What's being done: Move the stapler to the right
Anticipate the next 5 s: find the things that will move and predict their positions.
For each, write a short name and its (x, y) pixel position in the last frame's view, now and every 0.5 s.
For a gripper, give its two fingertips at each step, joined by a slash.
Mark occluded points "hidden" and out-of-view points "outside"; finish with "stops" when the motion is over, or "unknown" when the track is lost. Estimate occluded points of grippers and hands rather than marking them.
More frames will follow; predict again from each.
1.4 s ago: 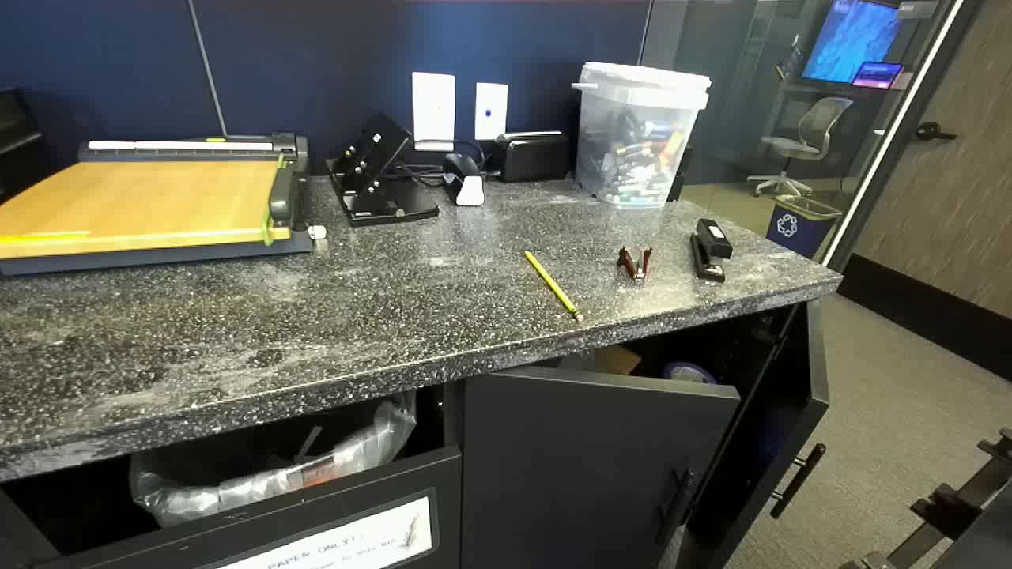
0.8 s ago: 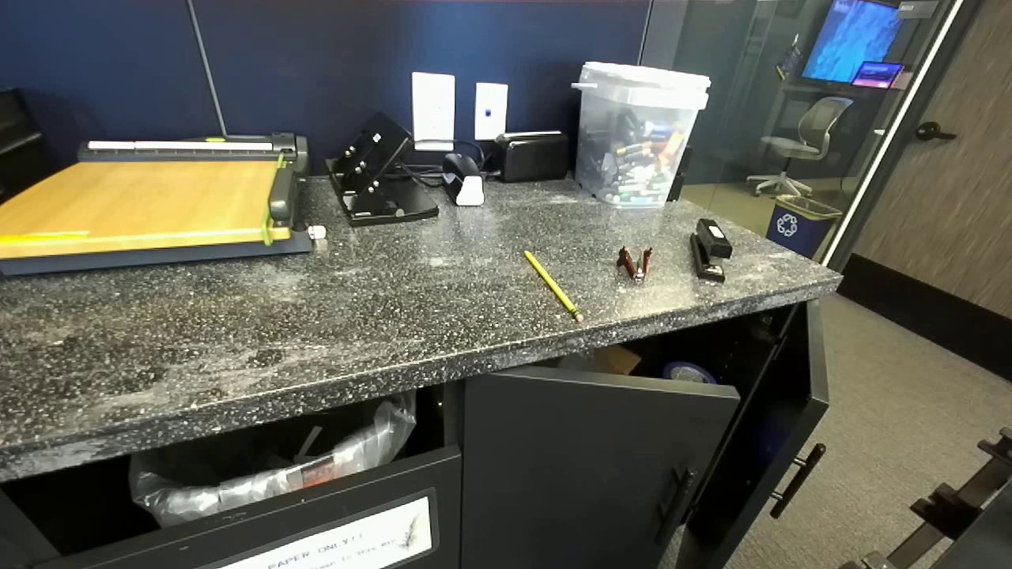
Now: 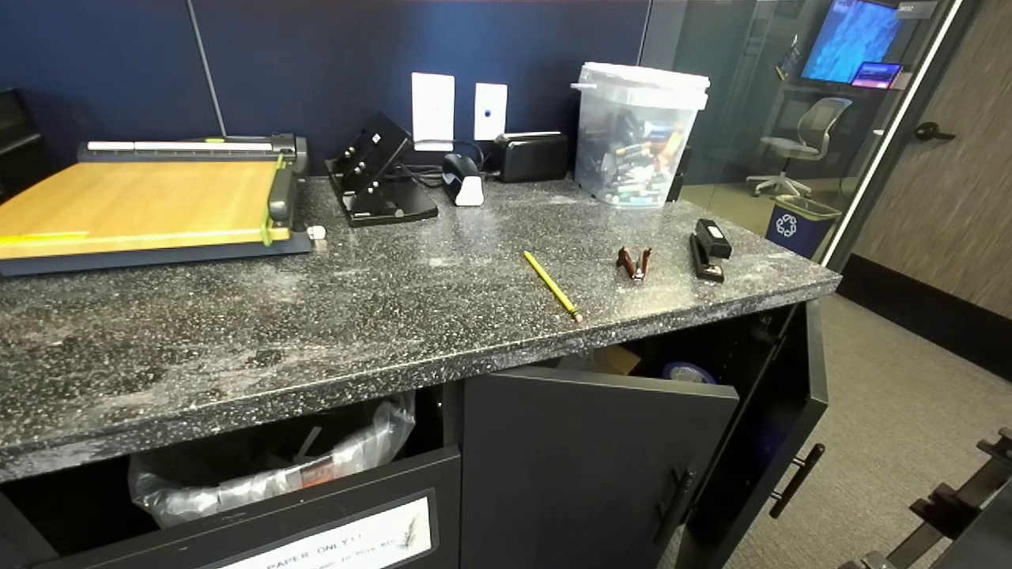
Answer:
black stapler: (710, 250) (710, 250) (710, 250) (710, 250) (710, 250) (710, 250) (715, 251) (729, 244) (748, 231) (759, 226) (762, 233)
gripper: outside outside (915, 57)/(846, 42) (790, 164)/(728, 160) (739, 214)/(684, 212) (733, 238)/(678, 237) (741, 258)/(699, 259) (733, 256)/(708, 257) (780, 221)/(760, 228) (775, 239)/(762, 249) (777, 240)/(767, 250)

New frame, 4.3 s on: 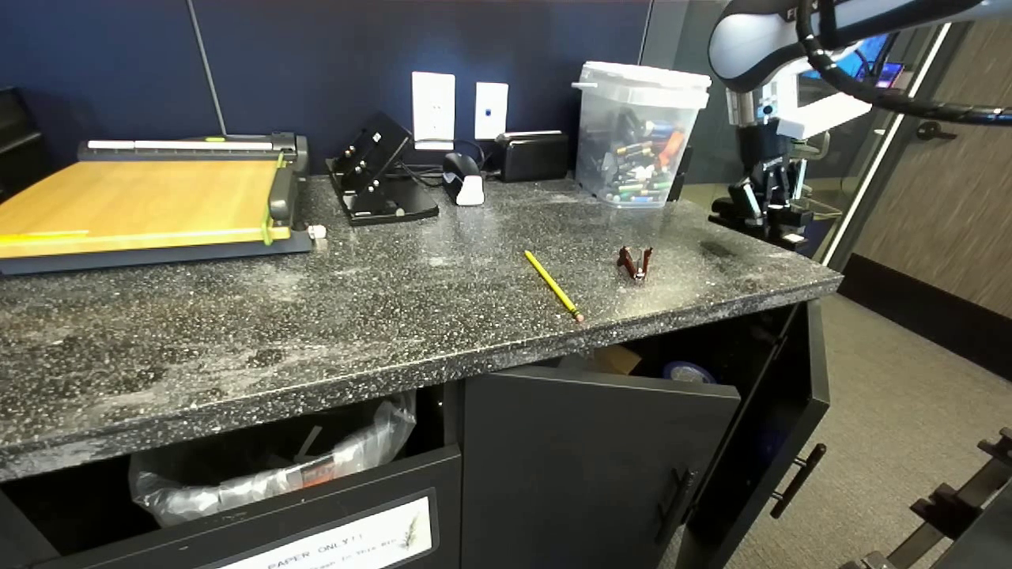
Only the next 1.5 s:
black stapler: (757, 223) (760, 230) (763, 236) (765, 242)
gripper: (779, 227)/(763, 236) (774, 240)/(762, 250) (782, 247)/(772, 258) (806, 204)/(780, 224)

